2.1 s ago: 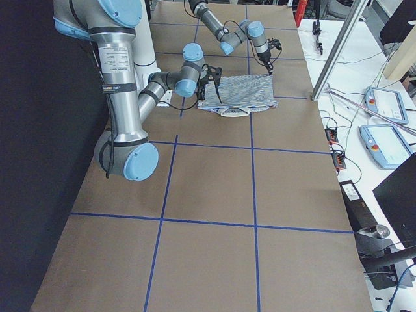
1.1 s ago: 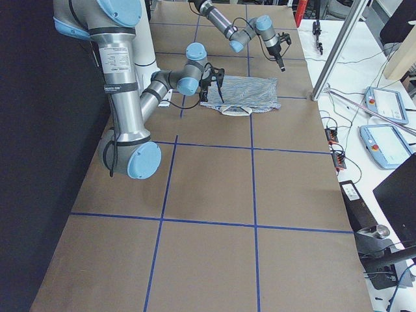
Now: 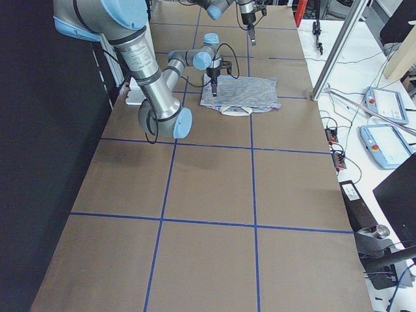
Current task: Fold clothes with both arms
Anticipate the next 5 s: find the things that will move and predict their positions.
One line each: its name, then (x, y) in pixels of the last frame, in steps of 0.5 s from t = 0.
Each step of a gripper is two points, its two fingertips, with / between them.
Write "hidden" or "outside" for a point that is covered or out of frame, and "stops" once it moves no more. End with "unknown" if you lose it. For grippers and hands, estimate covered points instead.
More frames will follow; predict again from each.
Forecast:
robot's right gripper: (215, 87)/(215, 96) (212, 91)/(213, 99) (210, 97)/(212, 105) (207, 99)/(209, 106) stops

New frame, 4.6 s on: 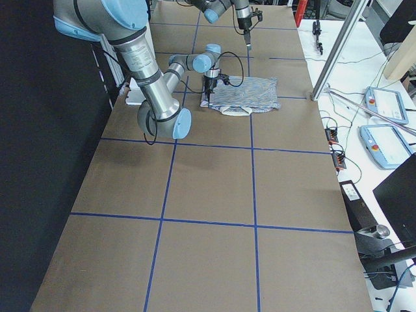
robot's right gripper: (206, 102)/(209, 109) (206, 103)/(209, 110) (207, 108)/(210, 115) (208, 109)/(212, 117) (216, 98)/(220, 105) (212, 102)/(216, 109) (211, 105)/(215, 112) (213, 110)/(217, 117) (217, 115)/(221, 123) (231, 102)/(236, 109) (238, 101)/(243, 108)

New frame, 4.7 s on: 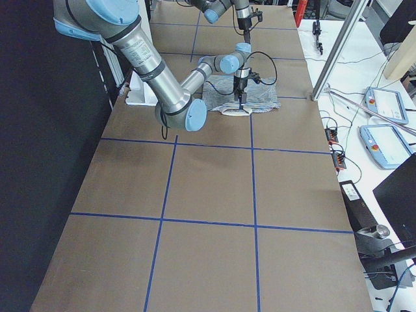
robot's left gripper: (250, 46)/(250, 52) (250, 46)/(250, 52) (250, 46)/(250, 52) (250, 47)/(250, 52) (250, 47)/(250, 52) (249, 47)/(250, 52) (247, 47)/(248, 52) (225, 60)/(230, 65) (207, 70)/(214, 76) (204, 72)/(211, 79) (204, 72)/(212, 80)
robot's right gripper: (236, 101)/(241, 109) (237, 102)/(242, 109) (235, 103)/(240, 110) (234, 105)/(239, 112) (235, 111)/(240, 118) (233, 112)/(239, 120) (239, 92)/(244, 100) (231, 83)/(234, 94) (231, 81)/(231, 93) stops

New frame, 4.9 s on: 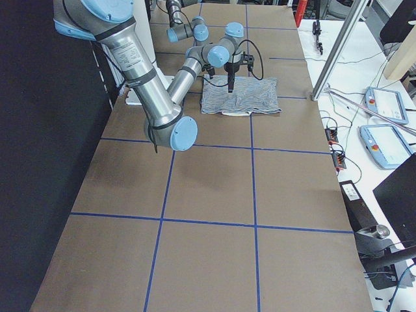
robot's right gripper: (230, 80)/(230, 92) (230, 80)/(230, 92) (230, 80)/(230, 92) (230, 80)/(230, 92) (230, 80)/(230, 92) (230, 80)/(230, 92) (230, 80)/(230, 92) (230, 81)/(228, 92) (224, 80)/(218, 91) (218, 88)/(207, 96) (222, 93)/(211, 99)

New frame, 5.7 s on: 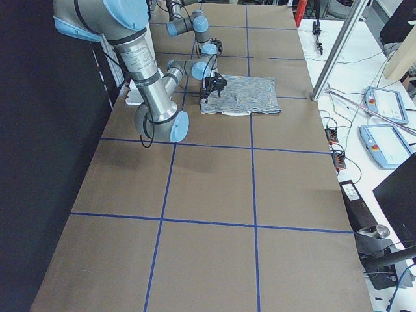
striped shirt with white collar: (239, 95) (239, 95) (239, 95) (240, 95) (240, 95) (241, 95) (241, 95) (240, 95) (234, 94) (229, 93) (235, 93)
robot's left gripper: (210, 73)/(210, 73) (210, 73)/(210, 73) (210, 73)/(210, 73) (210, 73)/(210, 73) (210, 73)/(210, 73) (210, 73)/(210, 73) (210, 73)/(210, 73) (209, 73)/(209, 73) (196, 71)/(196, 71) (199, 69)/(199, 69) (213, 66)/(213, 67)
robot's right gripper: (219, 97)/(208, 103) (211, 100)/(200, 105) (210, 100)/(199, 106) (210, 100)/(200, 106) (210, 102)/(204, 105) (210, 100)/(205, 103) (208, 100)/(207, 101) (207, 98)/(206, 98) (197, 94)/(197, 94) (204, 93)/(203, 93) (218, 93)/(217, 94)

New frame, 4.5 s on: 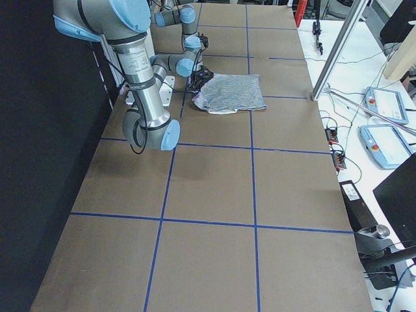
striped shirt with white collar: (229, 93) (235, 93) (240, 93) (245, 93) stops
robot's left gripper: (197, 69)/(197, 69) (212, 66)/(212, 66) (228, 65)/(228, 65) (255, 63)/(257, 64) (256, 57)/(261, 62) (257, 40)/(260, 46) (259, 11)/(257, 18) outside outside outside outside
robot's right gripper: (202, 93)/(202, 94) (217, 93)/(216, 93) (236, 90)/(236, 91) (264, 93)/(262, 96) (279, 89)/(271, 100) (287, 99)/(284, 111) (281, 140)/(284, 157) (249, 182)/(254, 203) (233, 196)/(237, 218) (230, 192)/(234, 214) (231, 187)/(232, 210)

